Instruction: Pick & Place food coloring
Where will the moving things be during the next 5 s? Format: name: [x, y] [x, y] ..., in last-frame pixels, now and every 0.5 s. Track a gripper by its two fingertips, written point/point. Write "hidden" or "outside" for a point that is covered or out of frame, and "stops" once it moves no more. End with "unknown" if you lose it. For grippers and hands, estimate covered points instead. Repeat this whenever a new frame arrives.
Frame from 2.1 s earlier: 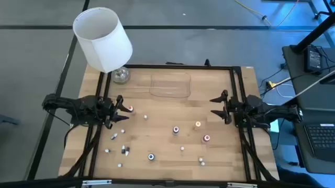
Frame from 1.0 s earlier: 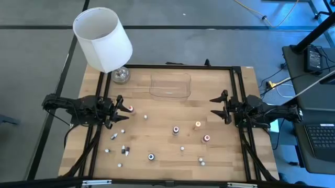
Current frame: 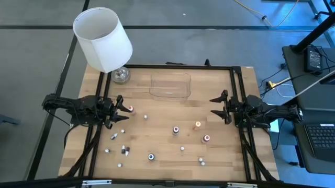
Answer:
robot's left gripper: [132, 113]/[129, 118] [132, 113]/[129, 118] [132, 113]/[129, 118] [132, 113]/[129, 118] [132, 113]/[129, 118] [132, 113]/[129, 118] [132, 113]/[129, 118] [130, 108]/[129, 114] [125, 100]/[124, 106] [125, 99]/[124, 106] [129, 102]/[128, 108]

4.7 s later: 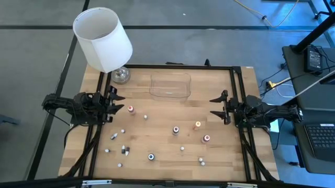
robot's left gripper: [125, 99]/[125, 105] [129, 101]/[129, 107] [129, 101]/[128, 108] [129, 100]/[128, 110] [133, 95]/[133, 104] [139, 97]/[142, 105] [147, 107]/[149, 115] [146, 111]/[147, 119] [145, 113]/[146, 119] stops

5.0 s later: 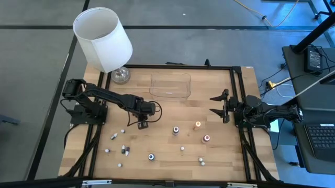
robot's left gripper: [145, 116]/[146, 118] [152, 113]/[152, 115] [165, 90]/[166, 92] [163, 92]/[164, 93] [162, 94]/[163, 95] [162, 94]/[163, 96] [162, 91]/[163, 94] [155, 100]/[156, 104] [161, 108]/[161, 112] [161, 104]/[162, 111] [142, 104]/[146, 110]

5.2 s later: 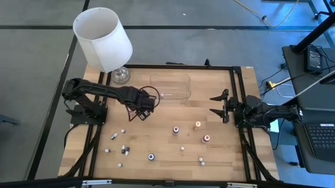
robot's left gripper: [135, 103]/[140, 109] [129, 104]/[134, 109] [126, 106]/[132, 111] [129, 107]/[134, 112] [130, 108]/[134, 112] [133, 109]/[135, 112] [150, 96]/[152, 99] [154, 81]/[157, 84] [154, 80]/[156, 83] [153, 78]/[156, 82] [153, 76]/[155, 79]

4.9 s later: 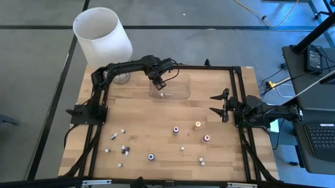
yellow food coloring bottle: [197, 126] [197, 126] [197, 126] [197, 126] [197, 126] [197, 126] [197, 126] [193, 104] [188, 85] [185, 79] [185, 81]
robot's left gripper: [153, 77]/[156, 81] [160, 74]/[163, 78] [164, 98]/[165, 103] [160, 99]/[161, 104] stops
robot's right gripper: [209, 108]/[210, 98] [209, 108]/[210, 98] [211, 111]/[210, 101] [206, 115]/[204, 105] [200, 127]/[197, 119] [198, 129]/[196, 121] [197, 127]/[196, 122] [191, 110]/[191, 105] [190, 80]/[190, 76] [184, 80]/[185, 76] [184, 82]/[184, 79]

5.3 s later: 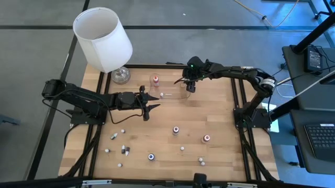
robot's left gripper: [159, 99]/[160, 104] [159, 99]/[160, 105] [159, 100]/[160, 105] [146, 103]/[148, 108] [128, 117]/[132, 120] [123, 128]/[127, 131] [121, 129]/[125, 132] [118, 130]/[122, 132] [118, 130]/[122, 133] [119, 131]/[121, 132] [134, 125]/[136, 127]
robot's right gripper: [184, 83]/[185, 78] [186, 76]/[187, 70] [194, 105]/[193, 99] [202, 106]/[202, 99] [201, 109]/[201, 103] stops

